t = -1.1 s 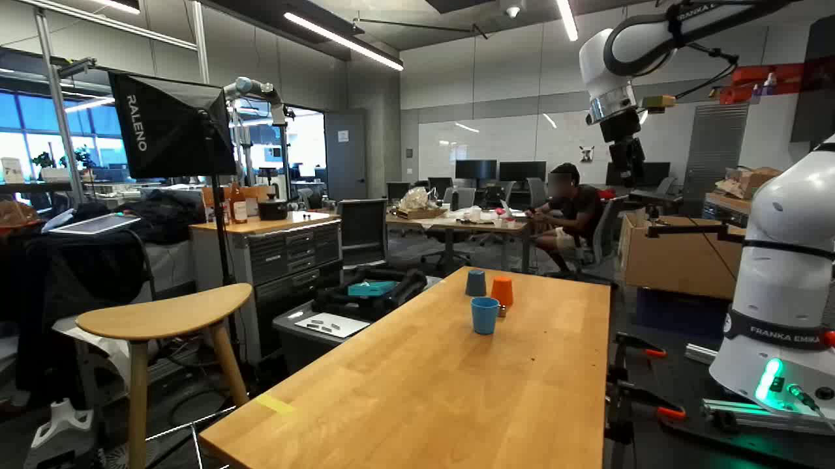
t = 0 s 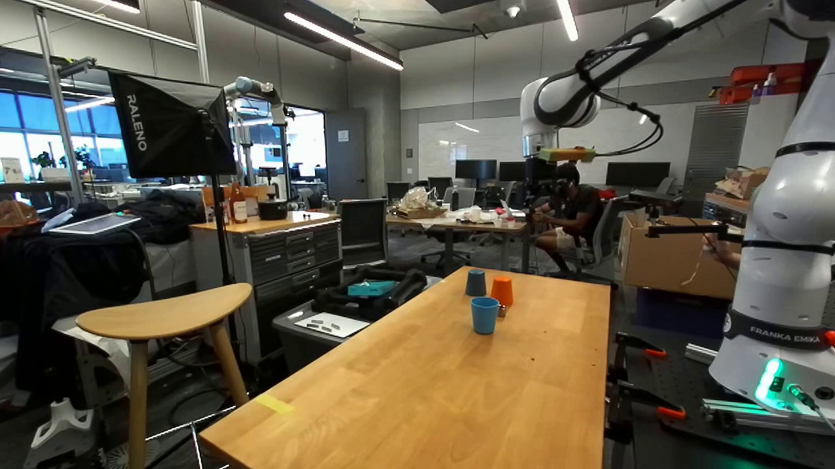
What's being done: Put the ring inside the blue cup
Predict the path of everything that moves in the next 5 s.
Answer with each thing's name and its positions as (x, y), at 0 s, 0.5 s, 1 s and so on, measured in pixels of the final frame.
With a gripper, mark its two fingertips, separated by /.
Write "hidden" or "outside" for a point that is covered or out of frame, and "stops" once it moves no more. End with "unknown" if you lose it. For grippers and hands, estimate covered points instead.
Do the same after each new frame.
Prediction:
small ring: (501, 311) (501, 311) (501, 311) (501, 311) (501, 311) (499, 308) (492, 284) (494, 287) hidden hidden hidden
gripper: (559, 218)/(533, 222) (521, 251)/(493, 253) (527, 276)/(498, 280) (518, 302)/(490, 305) (510, 312)/(490, 313) (502, 310)/(493, 310) (500, 287)/(490, 287) (502, 291)/(491, 292) (499, 294)/(489, 295) (499, 295)/(483, 297) (489, 293)/(488, 293)

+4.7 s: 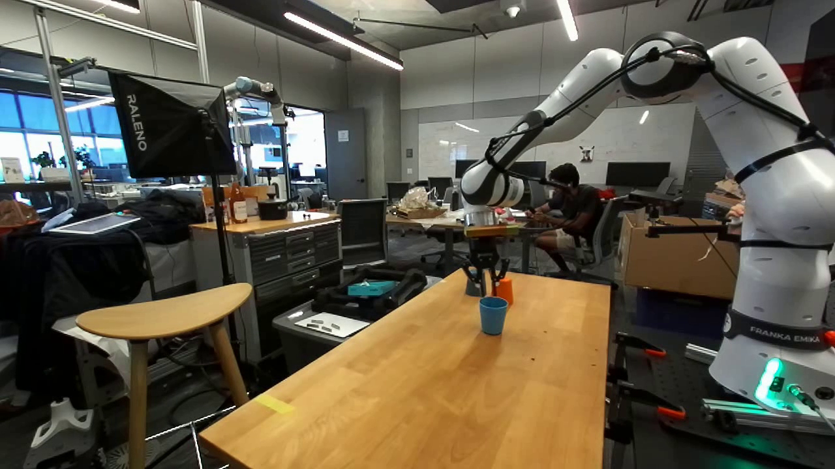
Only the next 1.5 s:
gripper: (496, 296)/(484, 297) (496, 288)/(495, 288) (525, 253)/(513, 260) (521, 235)/(499, 247)

